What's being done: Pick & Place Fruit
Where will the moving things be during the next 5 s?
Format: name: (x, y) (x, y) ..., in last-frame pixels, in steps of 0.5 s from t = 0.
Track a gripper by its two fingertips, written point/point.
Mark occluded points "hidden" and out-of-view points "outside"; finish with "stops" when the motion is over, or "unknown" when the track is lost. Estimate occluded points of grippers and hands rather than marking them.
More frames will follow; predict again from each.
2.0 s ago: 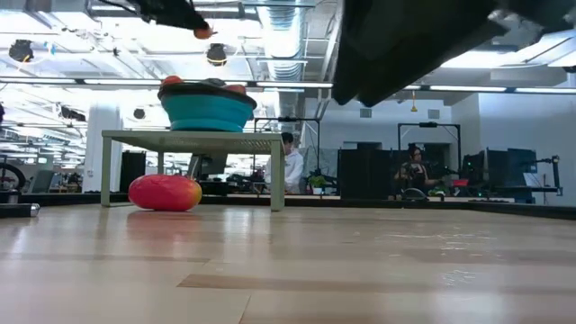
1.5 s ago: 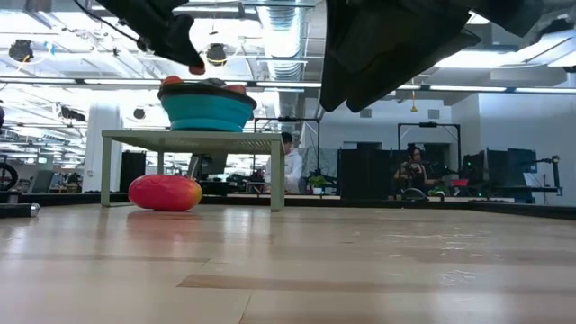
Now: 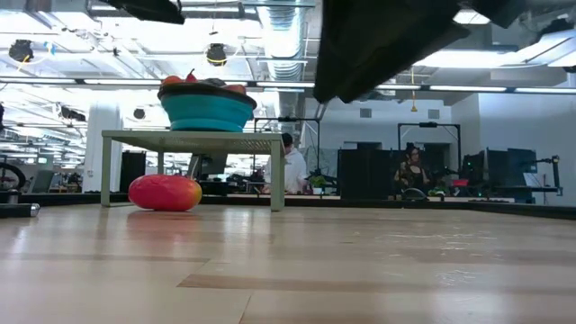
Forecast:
red and yellow mango: (165, 193) (165, 193) (165, 193) (165, 193) (165, 193) (171, 193) (180, 193) (187, 193) (193, 194) (184, 194) (177, 194)
robot's left gripper: (184, 23)/(180, 15) (101, 44)/(47, 21) (29, 178)/outside (120, 169)/(110, 180) (137, 170)/(145, 185) (155, 186)/(148, 193) (170, 166)/(171, 174) (176, 172)/(183, 178) (179, 181)/(181, 182) (170, 174)/(144, 167) (170, 163)/(126, 150)
robot's right gripper: (322, 101)/(342, 102) (275, 104)/(297, 108) (220, 99)/(248, 108) (214, 101)/(241, 109) (195, 112)/(220, 117) (193, 118)/(218, 122) (189, 145)/(213, 147) (157, 134)/(184, 138) (156, 133)/(183, 137) (173, 57)/(202, 65) (211, 62)/(237, 69)

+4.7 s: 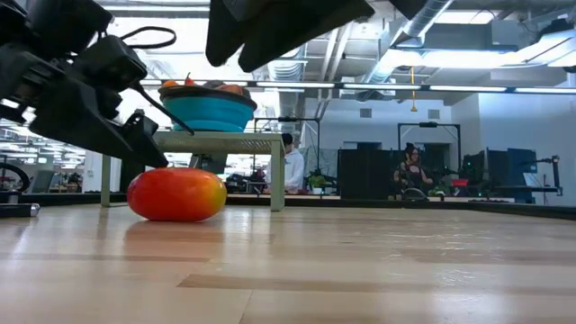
red and yellow mango: (176, 194) (177, 194) (171, 192) (177, 193) (178, 193) (172, 193) (188, 193) (217, 194) (240, 194) (241, 194) (263, 195)
robot's left gripper: (166, 168)/(133, 158) (172, 162)/(129, 147) (164, 188)/(124, 181) (165, 197)/(128, 186) (168, 188)/(132, 176) (180, 130)/(143, 105) (122, 150)/(58, 131) (116, 111)/(53, 80) (118, 95)/(53, 57) (110, 94)/(43, 47) (105, 93)/(36, 40)
robot's right gripper: (216, 60)/(242, 66) (214, 55)/(239, 62) (216, 122)/(245, 128) (189, 154)/(218, 157) (222, 112)/(284, 129) (144, 91)/(250, 123) (148, 150)/(208, 145) (132, 177)/(192, 175) (220, 124)/(234, 125) (224, 153)/(219, 152) (233, 195)/(221, 190)

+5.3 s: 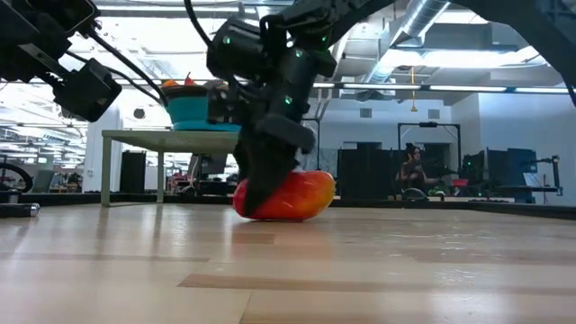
red and yellow mango: (284, 195) (306, 195) (331, 196) (350, 197) (305, 145) (227, 42) (234, 47) (243, 67) (238, 76) (234, 83) (233, 82)
robot's left gripper: (105, 92)/(36, 39) (104, 93)/(36, 40) (101, 97)/(31, 45) (99, 98)/(27, 46) (99, 98)/(27, 46) (129, 67)/(71, 14) (145, 54)/(97, 3) (146, 54)/(100, 4) (147, 52)/(101, 1) stops
robot's right gripper: (242, 214)/(235, 210) (252, 192)/(253, 195) (278, 163)/(282, 171) (336, 206)/(332, 207) (294, 180)/(299, 187) (210, 16)/(222, 39) (225, 40)/(238, 55) (233, 57)/(248, 68) (225, 74)/(242, 84) (219, 71)/(238, 82) (216, 67)/(238, 81)

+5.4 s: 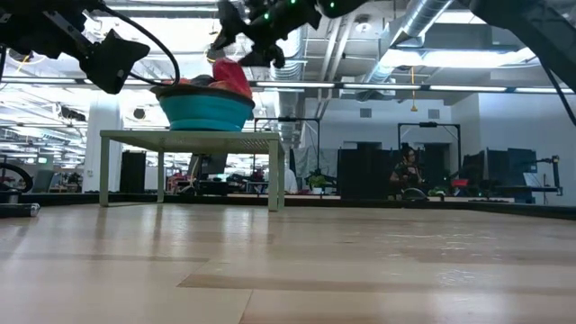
black knife: (13, 211) (13, 211) (13, 211) (13, 211) (13, 209) (17, 202) (15, 210) (15, 210) (15, 210) (22, 210) (33, 176)
robot's left gripper: (147, 50)/outside (146, 50)/outside (118, 74)/(67, 31) outside outside outside outside outside outside outside outside
robot's right gripper: (213, 51)/(235, 67) (213, 15)/(235, 26) (233, 66)/(256, 71) (263, 120)/(299, 120) (237, 91)/(276, 93) (230, 82)/(271, 87) stops

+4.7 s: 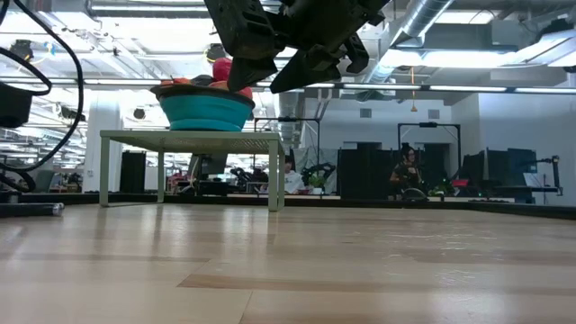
black knife: (26, 210) (38, 154) (57, 124) (79, 108) (106, 115) (133, 121) (151, 123) (155, 129) stops
robot's left gripper: outside outside (81, 99)/(87, 93) (96, 104)/(105, 101) (124, 114)/(132, 112) (140, 131)/(148, 128) (147, 127)/(155, 124) (146, 123)/(161, 118) (141, 94)/(154, 87) (133, 25)/(134, 21) (131, 26)/(131, 26)
robot's right gripper: (231, 86)/(271, 90) (231, 86)/(271, 90) (231, 86)/(271, 90) (214, 64)/(255, 70) (219, 42)/(260, 48) (218, 28)/(261, 38) (216, 21)/(260, 33) (215, 17)/(259, 31) (213, 16)/(258, 30) (282, 39)/(290, 50) (373, 31)/(373, 32)

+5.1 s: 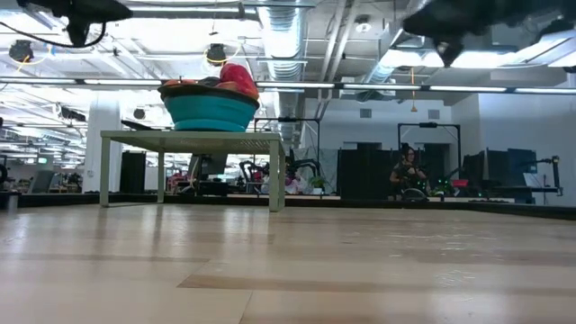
robot's left gripper: (133, 20)/(133, 20) (140, 14)/(140, 14) (143, 2)/(142, 2) outside (157, 19)/(157, 18) (159, 47)/(159, 47) (149, 77)/(149, 77) (149, 79)/(149, 79) (151, 89)/(151, 89) (153, 98)/(153, 98) (154, 95)/(153, 95)
robot's right gripper: (396, 25)/(396, 27) (466, 29)/(466, 29) (460, 57)/(460, 57) (451, 79)/(451, 79) (452, 81)/(452, 81) (452, 81)/(452, 81) (452, 81)/(452, 81) (452, 81)/(452, 81) (460, 69)/(459, 70) (465, 70)/(464, 71) (467, 67)/(467, 68)

